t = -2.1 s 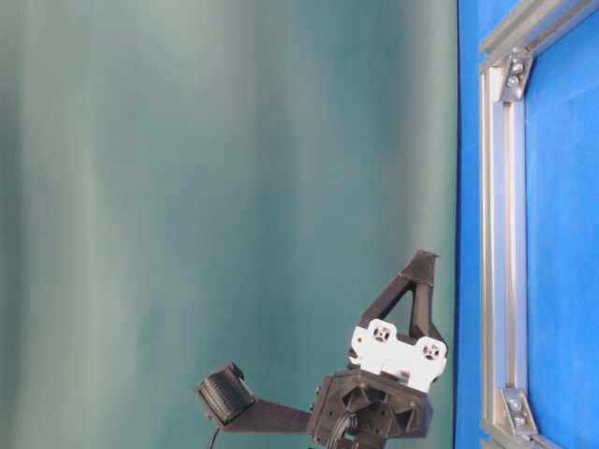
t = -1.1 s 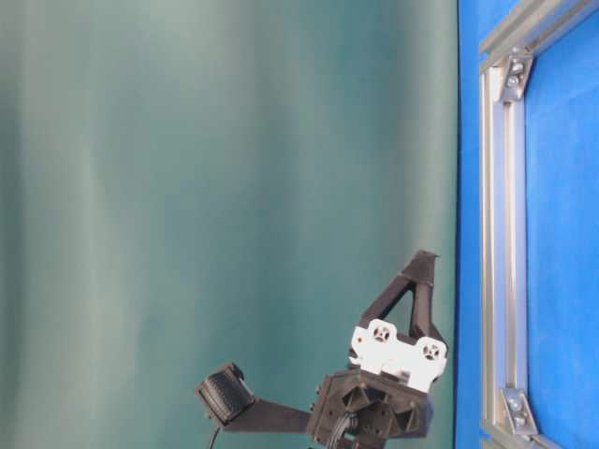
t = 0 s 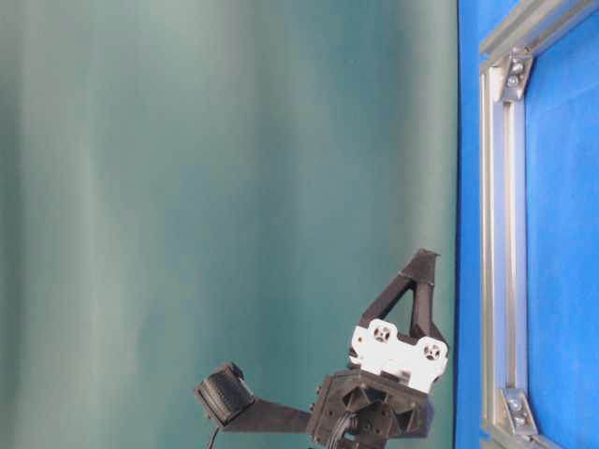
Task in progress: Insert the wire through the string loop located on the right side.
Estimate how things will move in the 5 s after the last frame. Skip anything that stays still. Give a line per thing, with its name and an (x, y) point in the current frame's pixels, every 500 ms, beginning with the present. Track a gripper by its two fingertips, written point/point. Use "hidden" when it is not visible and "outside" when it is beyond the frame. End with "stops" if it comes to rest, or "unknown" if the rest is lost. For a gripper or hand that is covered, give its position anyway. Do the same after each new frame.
robot's left gripper: (415, 255)/(416, 253) (416, 253)/(418, 251) (458, 236)/(460, 235) (538, 254)/(541, 255) (532, 239)/(535, 241) (517, 59)/(520, 56) (493, 24)/(500, 16) (472, 37)/outside (577, 23)/outside stops

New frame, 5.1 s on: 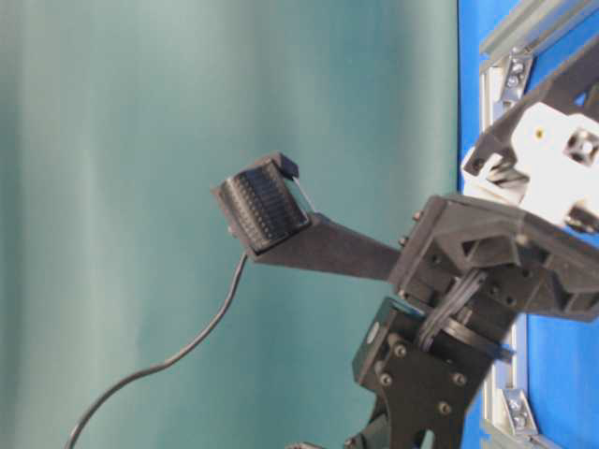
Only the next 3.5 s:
robot's left gripper: (577, 22)/outside outside outside outside (576, 130)/(587, 128) (567, 440)/outside outside outside

